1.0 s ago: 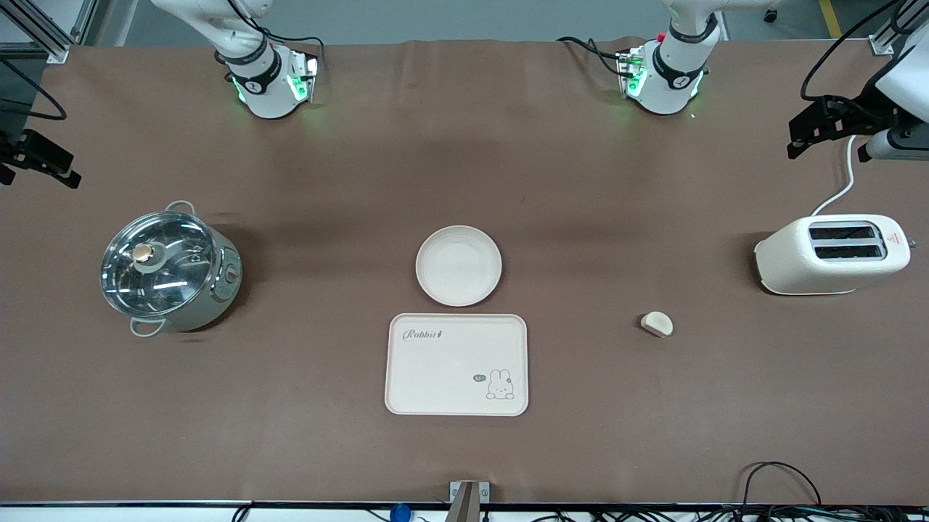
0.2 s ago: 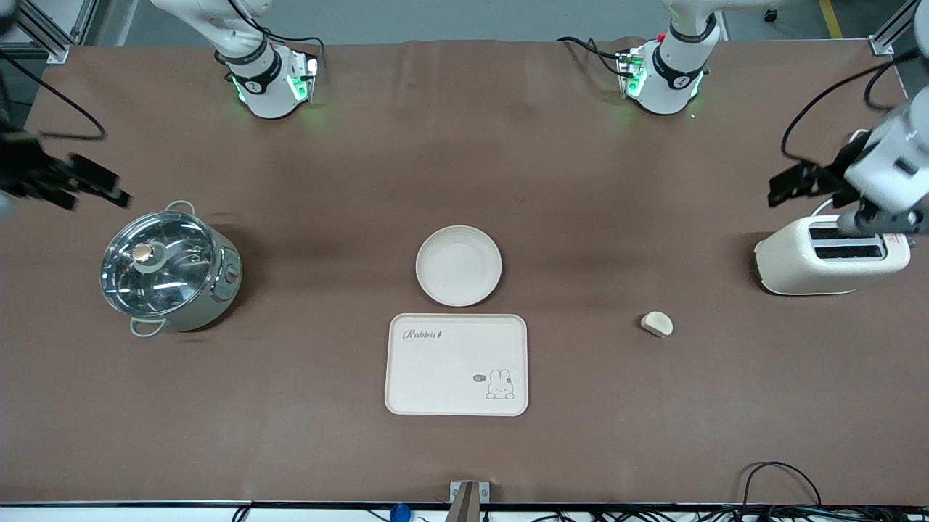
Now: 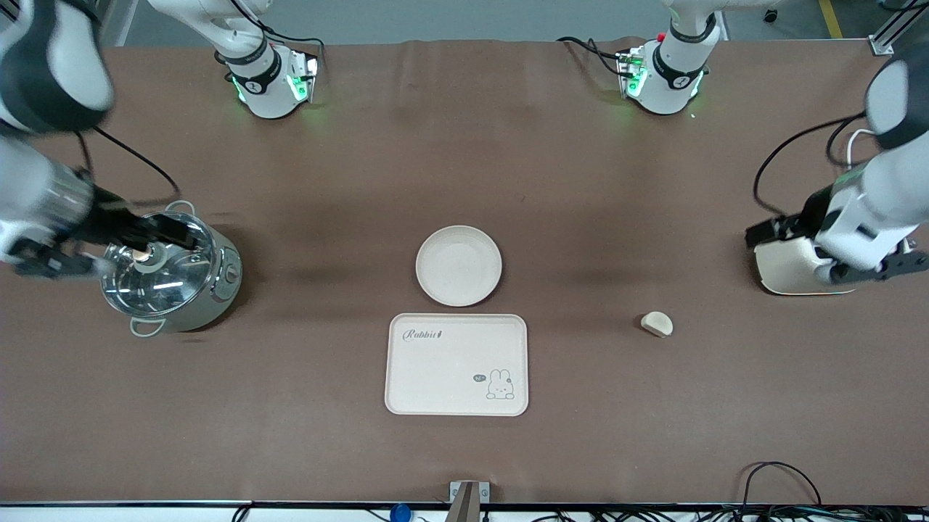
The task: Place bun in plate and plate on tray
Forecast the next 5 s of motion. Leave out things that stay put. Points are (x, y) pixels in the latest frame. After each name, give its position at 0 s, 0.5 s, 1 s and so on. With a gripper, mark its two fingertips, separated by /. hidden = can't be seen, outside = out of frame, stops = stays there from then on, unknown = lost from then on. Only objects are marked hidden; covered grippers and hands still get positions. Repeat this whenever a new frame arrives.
small white bun: (656, 323) (656, 323) (656, 323) (656, 323) (595, 306) (510, 283) (464, 266) (463, 266) (473, 284) (478, 318) (458, 361)
round cream plate: (459, 265) (459, 265) (459, 265) (459, 265) (459, 265) (459, 265) (459, 265) (459, 266) (463, 279) (469, 315) (450, 356)
robot's left gripper: (750, 243)/(802, 234) (694, 304)/(730, 285) (665, 334)/(691, 309) (645, 336)/(666, 312) (625, 327)/(632, 320) (503, 284)/(511, 277) (456, 267)/(467, 258) (467, 291)/(494, 267) (602, 297)/(646, 276) (760, 244)/(822, 233) (801, 193)/(867, 188)
robot's right gripper: (151, 246)/(195, 246) (270, 283)/(310, 285) (341, 263)/(379, 266) (378, 262)/(412, 268) (402, 258)/(435, 264) (401, 260)/(435, 266) (401, 261)/(434, 267) (414, 266)/(425, 268) (423, 270)/(425, 270) (428, 305)/(430, 305) (410, 344)/(412, 345)

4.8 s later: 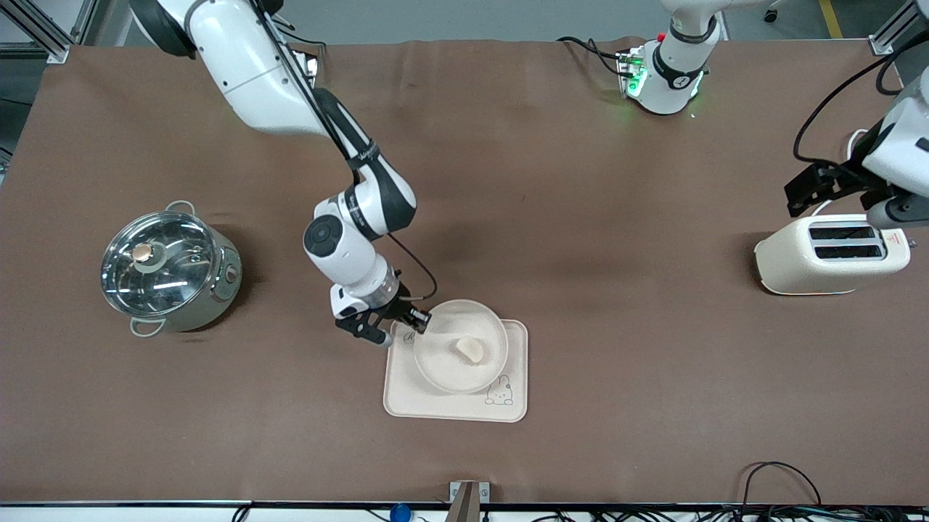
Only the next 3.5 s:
small white bun: (470, 349) (443, 375) (454, 372) stops
round cream plate: (460, 345) (437, 370) (447, 367) stops
robot's left gripper: (793, 211)/(861, 204) (797, 170)/(863, 166) (786, 158)/(851, 154) stops
robot's right gripper: (421, 331)/(423, 332) (401, 349)/(402, 350) (414, 343)/(416, 344) (412, 342)/(423, 348) (392, 324)/(424, 341) (223, 275)/(265, 289) (30, 216)/(84, 224) outside/(42, 169)

